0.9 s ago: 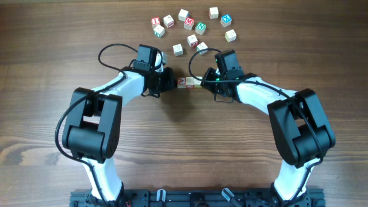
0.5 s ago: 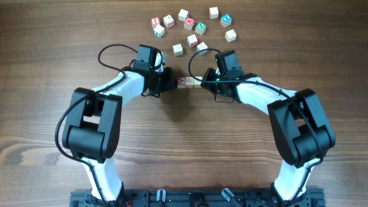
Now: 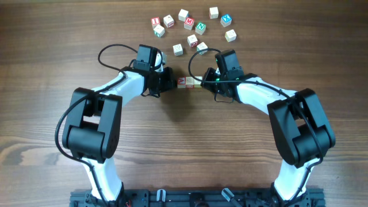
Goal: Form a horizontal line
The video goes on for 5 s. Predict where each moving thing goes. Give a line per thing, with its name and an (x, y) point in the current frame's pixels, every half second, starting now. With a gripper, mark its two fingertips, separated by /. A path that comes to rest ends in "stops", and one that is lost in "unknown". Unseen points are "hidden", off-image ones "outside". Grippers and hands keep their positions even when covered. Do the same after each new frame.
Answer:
robot's left gripper: (176, 83)/(176, 83) (176, 83)/(176, 83) (176, 84)/(176, 84) (156, 90)/(156, 90) (118, 97)/(118, 97) (89, 138)/(109, 130) (84, 145)/(115, 134) stops
robot's right gripper: (205, 82)/(206, 82) (205, 82)/(206, 82) (209, 82)/(209, 83) (226, 86)/(226, 86) (265, 80)/(265, 80) (278, 106)/(307, 116) (277, 114)/(307, 125) (281, 113)/(310, 125) (312, 106)/(334, 114) (286, 97)/(307, 101) (276, 102)/(302, 106)

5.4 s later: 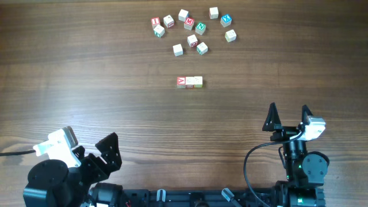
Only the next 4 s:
robot's left gripper: (84, 145)/(115, 134) (84, 145)/(115, 134) (81, 148)/(112, 139) (90, 112)/(122, 110) (97, 109)/(128, 109) (96, 109)/(128, 110) (93, 110)/(124, 110) stops

